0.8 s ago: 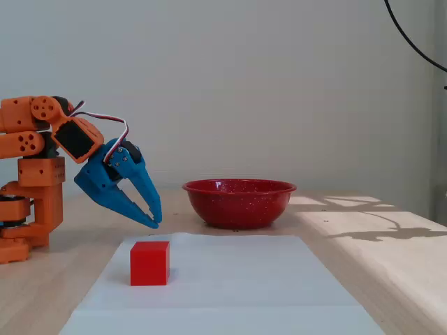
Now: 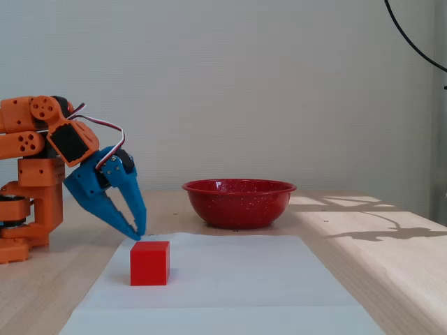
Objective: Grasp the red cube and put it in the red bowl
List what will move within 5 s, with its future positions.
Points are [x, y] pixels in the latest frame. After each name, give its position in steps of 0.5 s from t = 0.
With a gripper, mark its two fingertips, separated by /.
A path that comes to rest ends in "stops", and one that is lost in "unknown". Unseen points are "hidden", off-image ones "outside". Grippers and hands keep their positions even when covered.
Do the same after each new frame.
red cube: [149, 263] [149, 263] [149, 263] [149, 263] [149, 263] [149, 263] [149, 263] [149, 249] [149, 232] [149, 214] [205, 130]
blue gripper: [138, 239]/[142, 234] [127, 209]/[136, 203] [119, 182]/[134, 177] [107, 186]/[163, 181] [112, 205]/[205, 186] [115, 231]/[217, 208] [116, 258]/[221, 234] [121, 254]/[207, 237] [126, 242]/[190, 234] [131, 230]/[172, 232] [190, 148]/[227, 142]

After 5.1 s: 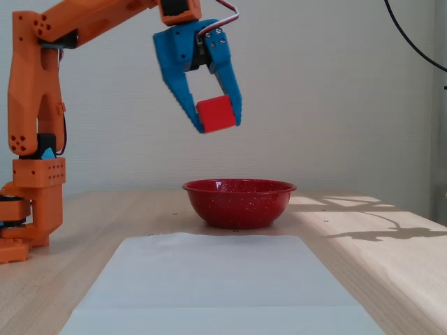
red cube: [217, 114] [219, 119] [230, 151] [242, 200] hidden hidden hidden hidden hidden hidden hidden
blue gripper: [203, 133]/[238, 125] [207, 134]/[235, 128] [217, 161]/[244, 149] [214, 178]/[248, 160] [206, 123]/[217, 116] [191, 122]/[195, 117] [176, 144]/[179, 137] [168, 181]/[171, 175] [159, 219]/[163, 213] [157, 227]/[160, 222] [156, 228]/[159, 223]

